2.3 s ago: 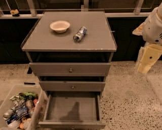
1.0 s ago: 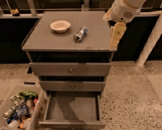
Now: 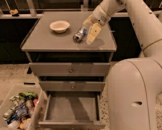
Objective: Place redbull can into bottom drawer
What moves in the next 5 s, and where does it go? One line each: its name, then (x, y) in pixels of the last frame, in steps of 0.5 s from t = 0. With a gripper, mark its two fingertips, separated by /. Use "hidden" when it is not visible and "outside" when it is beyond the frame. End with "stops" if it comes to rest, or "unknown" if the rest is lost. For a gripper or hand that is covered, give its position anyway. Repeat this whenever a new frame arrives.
robot gripper: (88, 43)/(83, 24) (85, 43)/(81, 23) (78, 42)/(75, 23) (78, 40)/(76, 20) (77, 41)/(76, 21) (77, 43)/(76, 23) (77, 44)/(76, 23) (78, 45)/(79, 24) (78, 45)/(80, 24) (78, 45)/(79, 25) (77, 43)/(78, 27)

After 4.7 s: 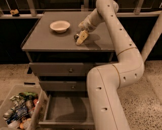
redbull can: (81, 34) (81, 34) (81, 34) (81, 34) (80, 28) (77, 19) (75, 14) (85, 24) (88, 28) (93, 26) (105, 18)
robot gripper: (78, 44)/(78, 26) (77, 43)/(78, 27) (77, 43)/(78, 27) (77, 42)/(78, 27) (74, 35)/(75, 23) (70, 27)/(71, 16) (67, 21)/(67, 11) (74, 27)/(77, 18) (77, 29)/(80, 21) (81, 27)/(84, 19) (91, 19)/(94, 9)

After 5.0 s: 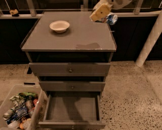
redbull can: (105, 18) (107, 15) (105, 19) (100, 25) (102, 38) (101, 42) (100, 56) (98, 74) (96, 80) (95, 78) (93, 77)
robot gripper: (91, 19)/(94, 9) (93, 16)/(96, 6) (89, 19)/(93, 7) (82, 25)/(87, 11) (84, 37)/(90, 23) (83, 41)/(89, 28) (83, 55)/(89, 42) (83, 74)/(89, 62) (83, 79)/(88, 69) (82, 77)/(87, 68) (80, 75)/(86, 67)

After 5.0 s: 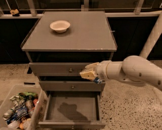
redbull can: (93, 77) (92, 79) (91, 81) (90, 83) (89, 90) (87, 108) hidden hidden hidden hidden hidden
robot gripper: (80, 75)/(86, 67) (80, 77)/(85, 70) (80, 78)/(85, 72) (80, 79)/(84, 73) (78, 87)/(83, 80) (76, 112)/(80, 106) (75, 129)/(79, 127) (75, 129)/(79, 125) (74, 129)/(79, 123) (75, 123)/(79, 117) (76, 116)/(80, 110)

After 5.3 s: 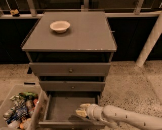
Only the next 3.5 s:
redbull can: (84, 114) (82, 110) (82, 108) (82, 105) (82, 108) stops
robot gripper: (76, 112)/(80, 106) (75, 109)/(79, 103) (75, 106)/(78, 101) (75, 103)/(78, 99) (76, 106)/(79, 101) (76, 106)/(79, 101) (76, 106)/(79, 101) (76, 105)/(82, 100)

